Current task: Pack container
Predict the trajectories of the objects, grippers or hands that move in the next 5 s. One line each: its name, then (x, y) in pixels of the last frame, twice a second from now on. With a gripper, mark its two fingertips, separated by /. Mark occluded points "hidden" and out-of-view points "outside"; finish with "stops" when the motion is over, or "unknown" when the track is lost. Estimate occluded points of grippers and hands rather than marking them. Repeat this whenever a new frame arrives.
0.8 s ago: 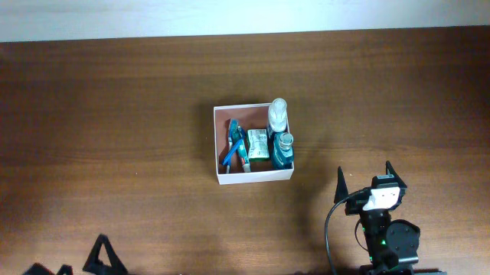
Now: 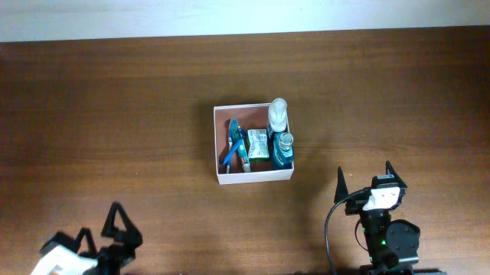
robot's left gripper: (88, 227)/(117, 202) (107, 189)/(135, 170) (116, 177)/(154, 168) (118, 178)/(158, 171) (121, 176)/(163, 173) stops

